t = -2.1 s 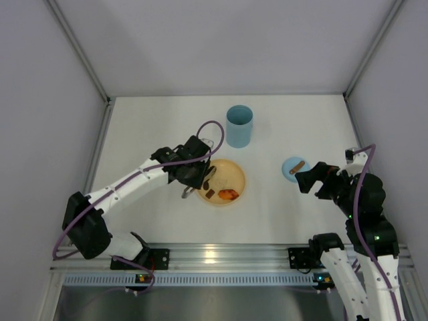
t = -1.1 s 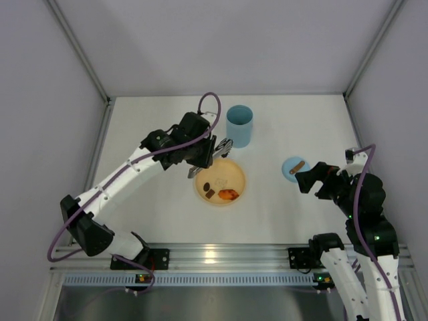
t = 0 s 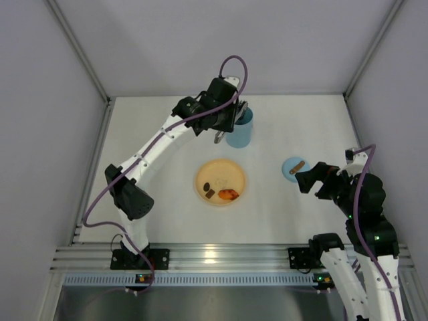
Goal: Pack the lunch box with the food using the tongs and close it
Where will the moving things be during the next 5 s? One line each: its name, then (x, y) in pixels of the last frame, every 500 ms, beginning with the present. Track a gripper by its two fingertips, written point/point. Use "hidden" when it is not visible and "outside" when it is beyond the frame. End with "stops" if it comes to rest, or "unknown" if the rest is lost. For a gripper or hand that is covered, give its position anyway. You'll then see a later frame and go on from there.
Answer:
metal tongs: (231, 122) (229, 123) (228, 123) (218, 139) (204, 176) (205, 196) (207, 195) (207, 196) (208, 199) (210, 198) (212, 195)
robot's left gripper: (225, 124)/(232, 126) (223, 125)/(230, 127) (221, 125)/(232, 127) (212, 127)/(223, 130) (195, 181)/(205, 185) (196, 197)/(207, 204) (198, 193)/(209, 200) (198, 194)/(208, 201) (199, 198)/(210, 206) (200, 200)/(210, 208) (201, 194)/(212, 202)

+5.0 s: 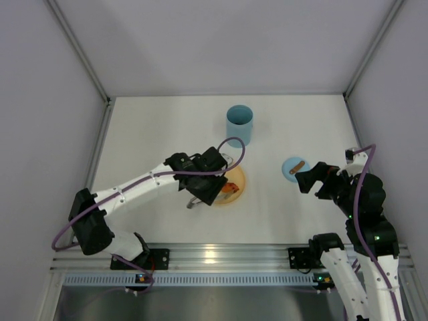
metal tongs: (212, 195) (213, 193) (215, 191) (215, 191) (219, 173) (223, 148) (228, 122) (233, 122) (234, 122) (230, 117) (203, 157)
orange chicken wing: (229, 188) (228, 186) (228, 185) (228, 185) (233, 163) (235, 136) (237, 109) (243, 110) hidden hidden hidden
robot's left gripper: (200, 194)/(212, 202) (202, 192)/(214, 200) (206, 190)/(217, 197) (208, 192)/(216, 197) (212, 173)/(221, 178) (221, 143)/(230, 147) (220, 123)/(229, 125) (225, 123)/(234, 126) (223, 122)/(236, 126) (220, 117)/(233, 121) (194, 161)/(207, 165)

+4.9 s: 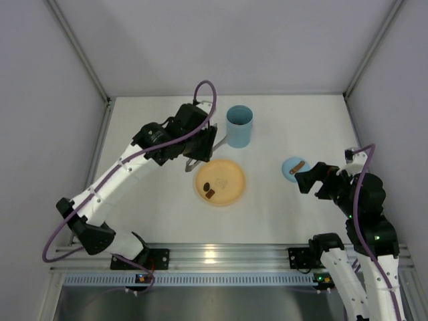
metal tongs: (205, 150) (192, 185) (191, 192) (194, 194) (195, 195) (200, 184) (219, 156) (235, 132) (232, 128) (233, 127) (227, 126)
dark oval food piece: (207, 187) (207, 187) (207, 187) (207, 187) (206, 184) (213, 173) (229, 146) hidden hidden hidden hidden
robot's left gripper: (198, 149)/(211, 153) (182, 187)/(195, 191) (183, 194)/(195, 198) (186, 196)/(197, 200) (190, 197)/(196, 199) (195, 187)/(202, 189) (215, 156)/(221, 158) (229, 132)/(236, 134) (225, 129)/(231, 131) (222, 128)/(233, 131) (220, 127)/(231, 130)

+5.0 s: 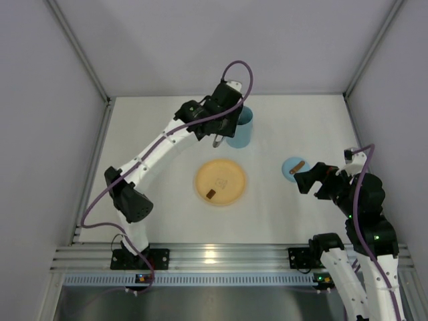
metal tongs: (227, 126) (200, 166) (192, 192) (191, 199) (196, 199) (197, 196) (218, 155) (231, 129) (231, 126) (202, 113) (170, 120)
robot's left gripper: (220, 127)/(231, 130) (191, 162)/(203, 167) (182, 196)/(193, 201) (184, 200)/(195, 205) (189, 200)/(199, 205) (192, 197)/(198, 200) (216, 149)/(223, 151) (225, 130)/(232, 131) (224, 128)/(234, 130) (206, 120)/(219, 122) (162, 137)/(175, 134)

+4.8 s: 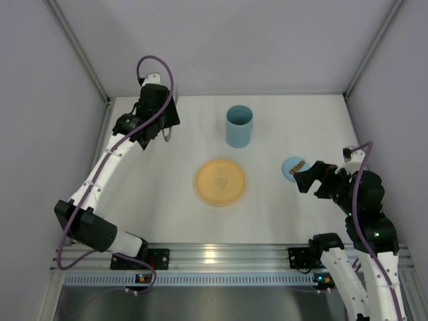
metal tongs: (169, 112) (172, 134) (177, 146) (179, 150) stops
round blue lid with brown strap: (296, 169) (296, 169) (296, 169) (296, 169) (296, 169) (296, 169) (296, 169) (296, 169) (295, 169) (290, 124) (261, 100)
robot's left gripper: (161, 119)/(175, 116) (164, 149)/(177, 145) (172, 153)/(185, 149) (167, 158)/(187, 153) (174, 143)/(198, 141) (168, 167)/(192, 168) (168, 169)/(191, 170) (168, 169)/(191, 170) (168, 169)/(191, 171) (166, 169)/(189, 170) (163, 168)/(187, 169)
robot's right gripper: (296, 174)/(319, 176) (294, 173)/(317, 176) (293, 172)/(315, 175) (291, 171)/(314, 175) (292, 158)/(311, 165) (294, 150)/(306, 156) (293, 164)/(302, 169) (293, 164)/(300, 168) (293, 167)/(299, 170) (295, 136)/(298, 137) (257, 88)/(260, 89)

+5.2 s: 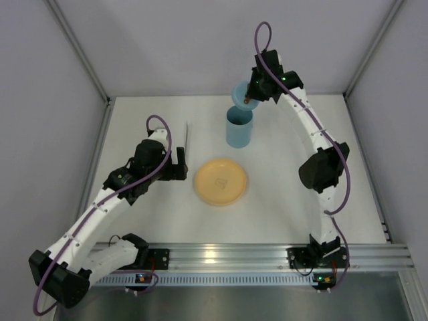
round blue lid with brown strap: (246, 96) (238, 100) (238, 106) (239, 108) (239, 111) (239, 113) stops
robot's right gripper: (247, 96)/(250, 97) (239, 101)/(242, 101) (239, 106)/(242, 107) (240, 108)/(243, 108) (239, 112)/(242, 112) (239, 114)/(243, 114) stops

